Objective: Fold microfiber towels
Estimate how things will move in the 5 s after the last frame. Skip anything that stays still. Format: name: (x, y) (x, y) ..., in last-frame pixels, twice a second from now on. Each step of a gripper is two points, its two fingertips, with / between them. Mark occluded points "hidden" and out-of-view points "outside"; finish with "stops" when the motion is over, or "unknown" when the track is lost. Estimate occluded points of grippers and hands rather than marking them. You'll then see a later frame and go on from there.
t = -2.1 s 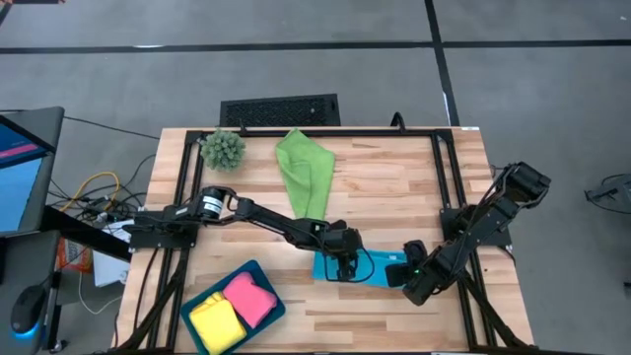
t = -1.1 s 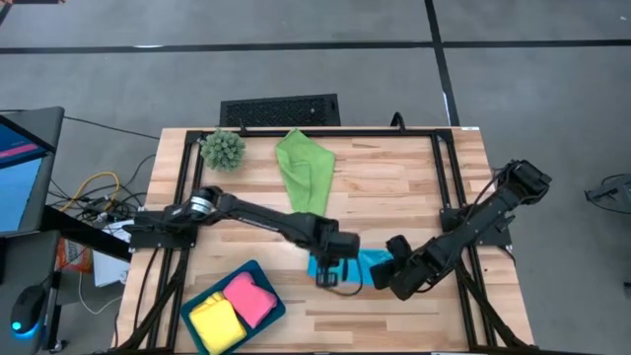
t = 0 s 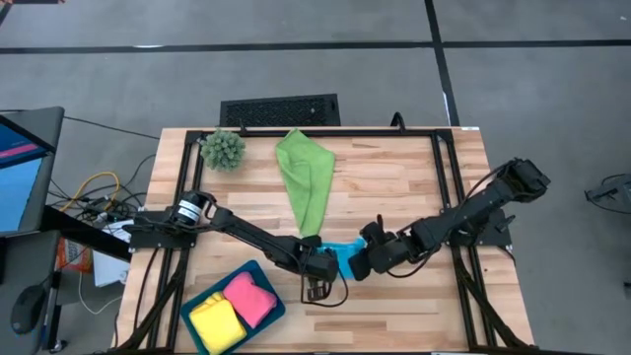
robot's left gripper: (326, 272)/(326, 272) (328, 270)/(328, 270) (311, 260)/(311, 260) (290, 270)/(290, 270) (293, 260)/(293, 260) (296, 261)/(296, 261) (308, 272)/(308, 272) (321, 266)/(321, 266) (315, 259)/(315, 259) (301, 255)/(304, 259) (301, 250)/(313, 258)
robot's right gripper: (353, 259)/(354, 259) (346, 257)/(346, 257) (340, 254)/(341, 253) (340, 255)/(341, 254) (327, 264)/(328, 263) (320, 258)/(324, 254) (326, 255)/(333, 250) (343, 268)/(352, 264) (346, 265)/(356, 261) stops

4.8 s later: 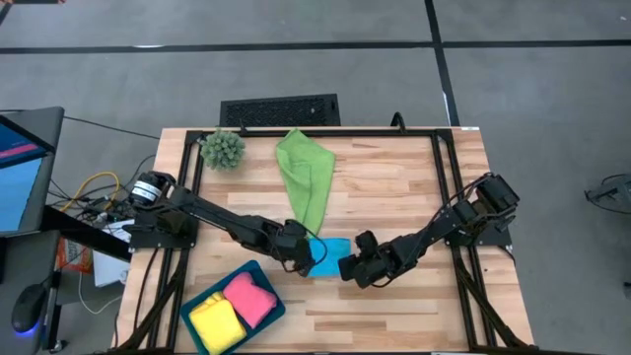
blue microfiber towel: (328, 257) (328, 257) (328, 257) (323, 261) (297, 277) (243, 303) (233, 312) (223, 321) (215, 328) stops
robot's left gripper: (296, 251)/(307, 260) (302, 252)/(315, 258) (311, 261)/(322, 265) (317, 261)/(318, 261) (290, 274)/(290, 274) (232, 300)/(232, 300) (204, 330)/(204, 330) (204, 332)/(204, 332) (202, 334)/(202, 335) (203, 321)/(202, 324) (196, 302)/(195, 317)
robot's right gripper: (346, 261)/(356, 258) (346, 261)/(356, 257) (345, 262)/(355, 258) (356, 257)/(364, 253) (376, 232)/(382, 229) (372, 234)/(378, 230) stops

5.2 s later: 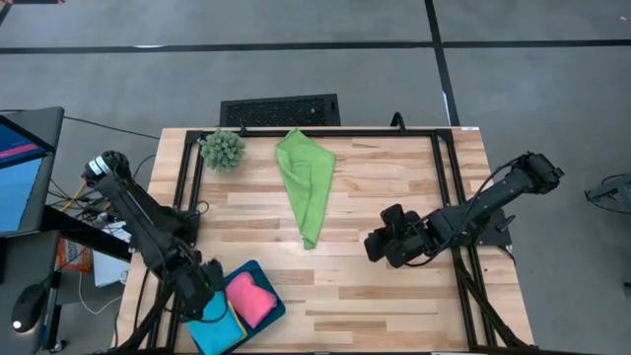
green microfiber towel: (307, 182) (307, 182) (307, 182) (307, 182) (307, 182) (307, 182) (310, 195) (313, 207) (315, 219) (312, 232) (310, 240)
robot's left gripper: (198, 291)/(199, 307) (259, 208)/(269, 219) (303, 163)/(313, 170) (306, 158)/(317, 165) (301, 160)/(312, 167) (299, 166)/(308, 171) (307, 166)/(308, 167) (309, 188)/(309, 189) (304, 227)/(304, 227) (296, 246)/(296, 246) (292, 254)/(292, 254)
robot's right gripper: (369, 234)/(375, 230) (368, 225)/(374, 221) (378, 221)/(385, 217) (385, 223)/(392, 218) (386, 222)/(392, 217) (386, 222)/(393, 217) (386, 222)/(393, 217) (385, 217)/(391, 211) (366, 204)/(369, 195) (333, 208)/(332, 193) (299, 198)/(299, 185)

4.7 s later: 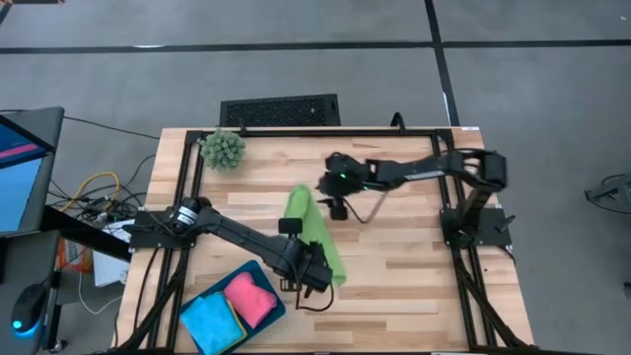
green microfiber towel: (311, 238) (310, 242) (310, 243) (309, 244) (307, 236) (308, 202) (309, 168) (325, 199) (338, 230) (340, 236) (340, 236)
robot's left gripper: (293, 249)/(293, 249) (290, 258)/(290, 258) (289, 260)/(289, 260) (291, 259)/(291, 259) (291, 251)/(291, 251) (288, 219)/(288, 219) (263, 149)/(263, 149) (297, 200)/(297, 200) (310, 230)/(310, 230) stops
robot's right gripper: (320, 203)/(318, 189) (289, 198)/(289, 185) (286, 205)/(285, 193) (286, 210)/(285, 200) (289, 194)/(289, 193) (314, 164)/(314, 164) (357, 122)/(358, 122) (368, 190)/(369, 189) (374, 241)/(375, 237) (372, 259)/(374, 246) (369, 260)/(370, 248)

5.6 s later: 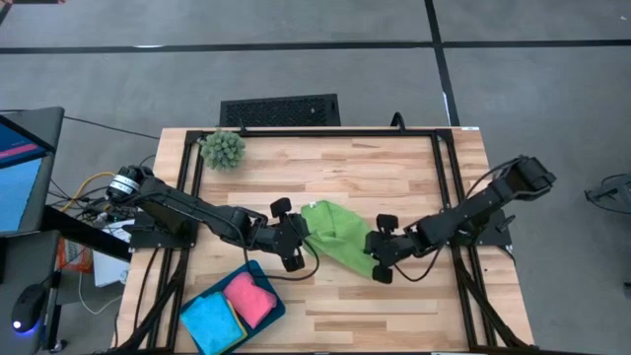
green microfiber towel: (339, 237) (340, 197) (342, 156) (343, 143) (338, 183) (337, 204) (336, 200) stops
robot's left gripper: (310, 233)/(310, 233) (313, 203)/(313, 203) (304, 123)/(304, 123) (303, 136)/(303, 136) (304, 221)/(304, 221) (302, 217)/(302, 217) (297, 191)/(297, 191) (300, 181)/(300, 182) (299, 184)/(299, 184) (301, 180)/(301, 180) (293, 169)/(298, 176)
robot's right gripper: (365, 253)/(365, 252) (378, 203)/(378, 203) (395, 117)/(395, 117) (398, 130)/(398, 130) (388, 209)/(388, 209) (380, 207)/(380, 207) (370, 183)/(371, 183) (371, 181)/(371, 181) (372, 182)/(372, 182) (370, 180)/(372, 178) (369, 175)/(377, 168)

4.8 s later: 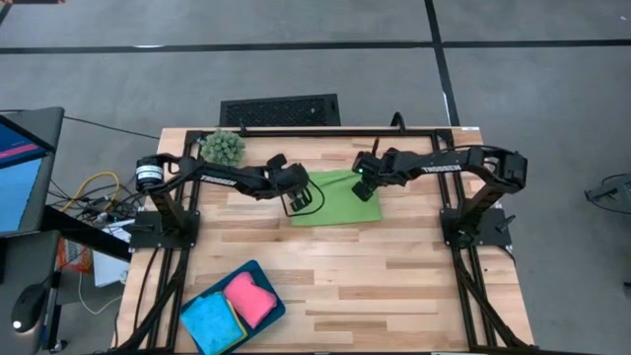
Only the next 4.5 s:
green microfiber towel: (335, 198) (335, 198) (335, 197) (336, 200) (342, 207) (344, 209) (346, 211) (349, 212) (353, 205) (355, 199)
robot's left gripper: (299, 177)/(301, 182) (308, 178)/(312, 187) (308, 213)/(309, 221) (308, 216)/(309, 224) (306, 217)/(306, 226) (310, 223)/(310, 231) (309, 226)/(309, 234) (307, 234)/(307, 234) (319, 207)/(319, 207) (317, 190)/(317, 190)
robot's right gripper: (369, 178)/(374, 173) (367, 181)/(374, 171) (375, 217)/(378, 206) (376, 229)/(379, 222) (382, 243)/(383, 235) (382, 247)/(382, 234) (379, 248)/(380, 236) (384, 243)/(384, 242) (391, 223)/(391, 222) (391, 196)/(392, 195)

